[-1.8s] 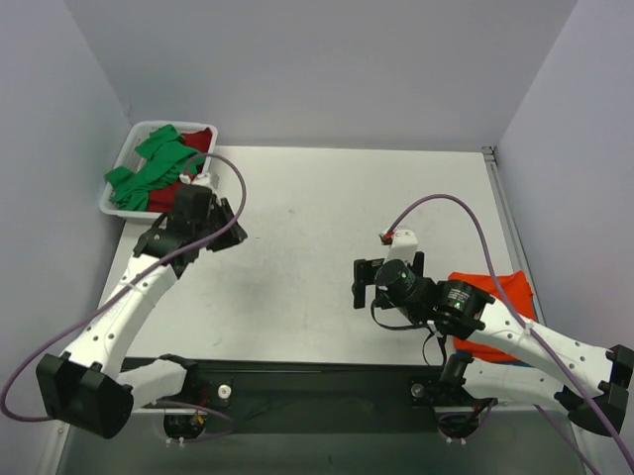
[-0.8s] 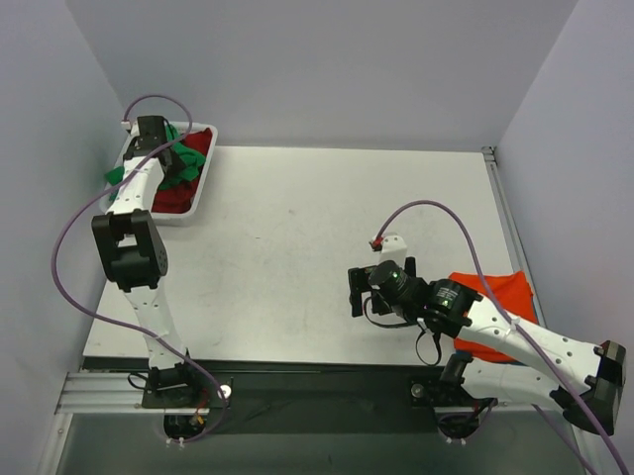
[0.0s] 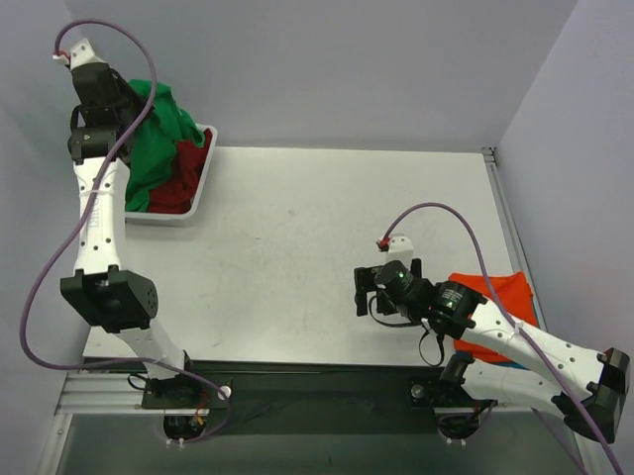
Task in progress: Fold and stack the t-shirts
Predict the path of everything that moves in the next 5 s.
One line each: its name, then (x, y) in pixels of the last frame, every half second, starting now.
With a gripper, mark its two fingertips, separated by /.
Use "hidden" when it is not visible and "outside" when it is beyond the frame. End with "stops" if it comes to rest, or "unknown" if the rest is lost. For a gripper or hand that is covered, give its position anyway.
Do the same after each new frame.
green t-shirt: (152, 141) (236, 172) (299, 244) (308, 256) (309, 256) (313, 254) (317, 251) (301, 231) (324, 243) (330, 246) (330, 244)
robot's left gripper: (142, 101)/(144, 99) (207, 98)/(210, 97) (282, 156)/(285, 156) (261, 237)/(280, 231) (261, 311)/(281, 307) (276, 293)/(276, 293) (217, 197)/(217, 197) (176, 123)/(176, 123) (245, 149)/(255, 144) (262, 238)/(276, 234) (281, 295)/(299, 292)
robot's right gripper: (356, 297)/(391, 291) (362, 283)/(397, 280) (366, 273)/(402, 272) (348, 296)/(377, 297) (335, 300)/(350, 302) (378, 281)/(378, 281) (427, 256)/(427, 256) (473, 229)/(474, 229) (443, 221)/(443, 221) (429, 249)/(429, 249) (424, 256)/(424, 256)

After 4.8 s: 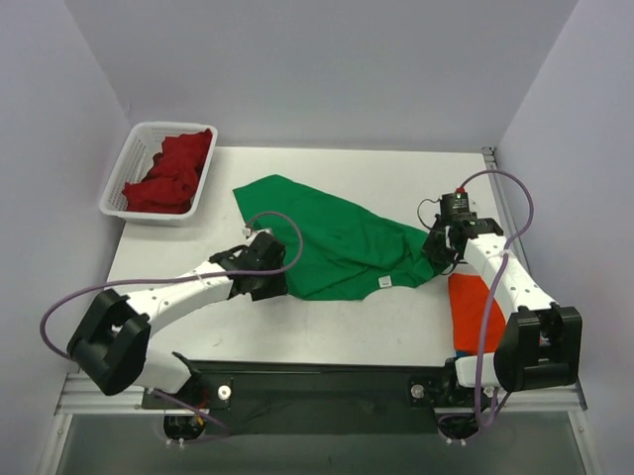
green t-shirt: (330, 244) (330, 244) (331, 244) (331, 244) (342, 258) (347, 263) (336, 261) (360, 137) (350, 185) (364, 212) (362, 217)
robot's left gripper: (271, 294)/(287, 291) (291, 290)/(308, 286) (300, 289)/(306, 288) (302, 271)/(302, 271) (235, 208)/(235, 208) (196, 189)/(196, 189) (229, 136)/(229, 136) (195, 65)/(195, 65) (232, 211)/(236, 206) (244, 260)/(256, 252) (268, 277)/(279, 271)
robot's right gripper: (425, 254)/(426, 254) (422, 256)/(423, 256) (421, 257)/(422, 257) (424, 255)/(424, 255) (453, 248)/(453, 248) (516, 230)/(516, 230) (468, 176)/(469, 176) (463, 102)/(463, 102) (428, 250)/(432, 253) (422, 269)/(438, 281) (427, 266)/(444, 279)

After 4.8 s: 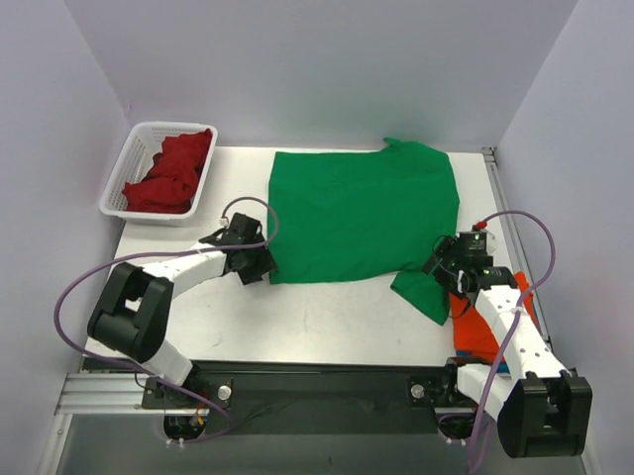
green t-shirt: (367, 216) (357, 219) (342, 223) (331, 227) (327, 227) stops
robot's left gripper: (260, 278)/(276, 269) (269, 268)/(269, 268) (230, 260)/(230, 260) (223, 262)/(223, 262) (216, 269)/(216, 269) (217, 266)/(217, 266) (218, 263)/(218, 263) (218, 264)/(218, 264) (219, 265)/(219, 265) (219, 258)/(219, 258) (220, 255)/(220, 255)
robot's right gripper: (425, 269)/(441, 282) (427, 262)/(444, 275) (414, 282)/(431, 293) (411, 292)/(424, 302) (408, 297)/(416, 305) (404, 298)/(404, 298) (364, 281)/(372, 283) (385, 282)/(400, 287) (402, 295)/(419, 303) (403, 294)/(403, 294) (408, 293)/(421, 300)

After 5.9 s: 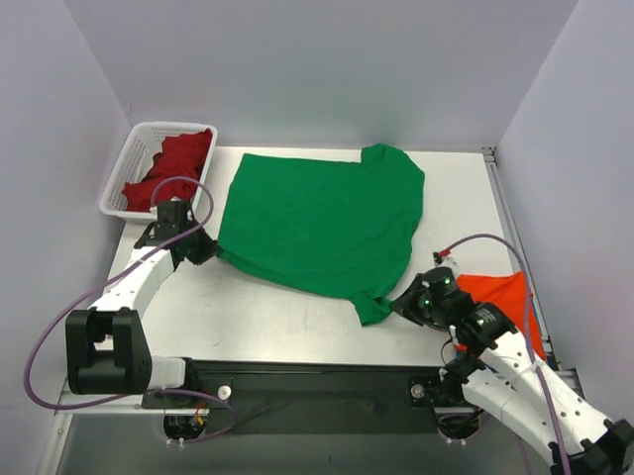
robot's right gripper: (390, 307)/(390, 307) (335, 286)/(335, 286) (315, 282)/(327, 284) (365, 266)/(372, 269) (365, 274)/(371, 278) (365, 273)/(370, 277) (364, 272)/(369, 276) (366, 274)/(368, 275) (376, 269)/(376, 269) (411, 282)/(411, 282) (420, 304)/(432, 314)

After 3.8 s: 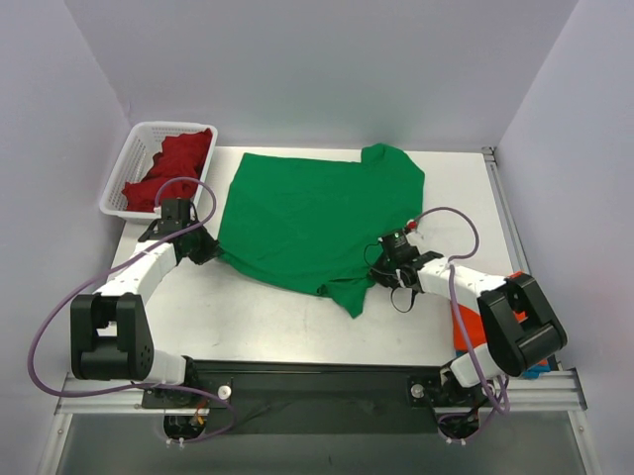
green t-shirt: (321, 223) (325, 226) (329, 230) (330, 231) (330, 231) (330, 231) (336, 232) (331, 262) (332, 190) (332, 141) (332, 215)
robot's left gripper: (221, 252)/(221, 252) (220, 251)/(220, 251) (217, 249)/(217, 249) (217, 248)/(217, 248) (217, 249)/(217, 249) (216, 250)/(216, 250) (182, 193)/(182, 193) (163, 148)/(163, 148) (199, 78)/(199, 78) (204, 136)/(204, 136) (221, 254)/(221, 254)
robot's right gripper: (370, 274)/(370, 274) (392, 264)/(392, 264) (424, 300)/(430, 305) (417, 304)/(429, 315) (418, 298)/(425, 305) (420, 294)/(420, 294) (489, 236)/(489, 236) (521, 226)/(521, 226) (460, 120)/(460, 120) (459, 174)/(459, 174) (431, 272)/(431, 272)

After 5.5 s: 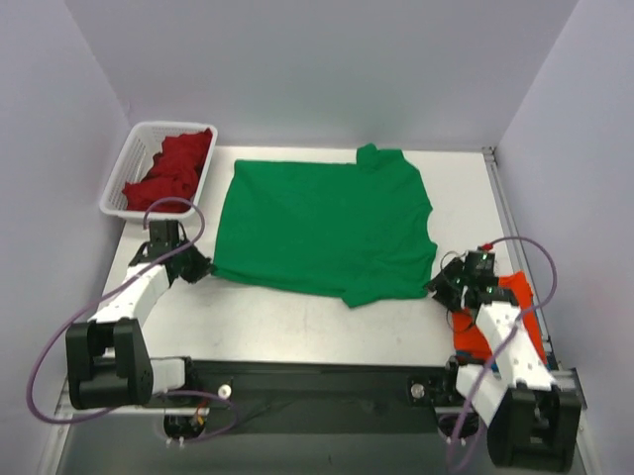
robot's left gripper: (214, 268)/(214, 268) (215, 274)/(215, 274) (215, 279)/(216, 278) (211, 282)/(218, 275) (206, 294)/(214, 286) (214, 296)/(222, 288) (218, 288)/(218, 288) (213, 293)/(216, 290) (212, 295)/(220, 286) (215, 291)/(218, 288) (212, 285)/(212, 285)
robot's right gripper: (425, 287)/(432, 294) (385, 256)/(397, 259) (367, 260)/(382, 260) (377, 261)/(377, 261) (384, 250)/(384, 250) (396, 247)/(396, 247) (410, 255)/(410, 255) (420, 280)/(420, 280) (421, 282)/(421, 282) (421, 283)/(421, 283) (425, 290)/(425, 290)

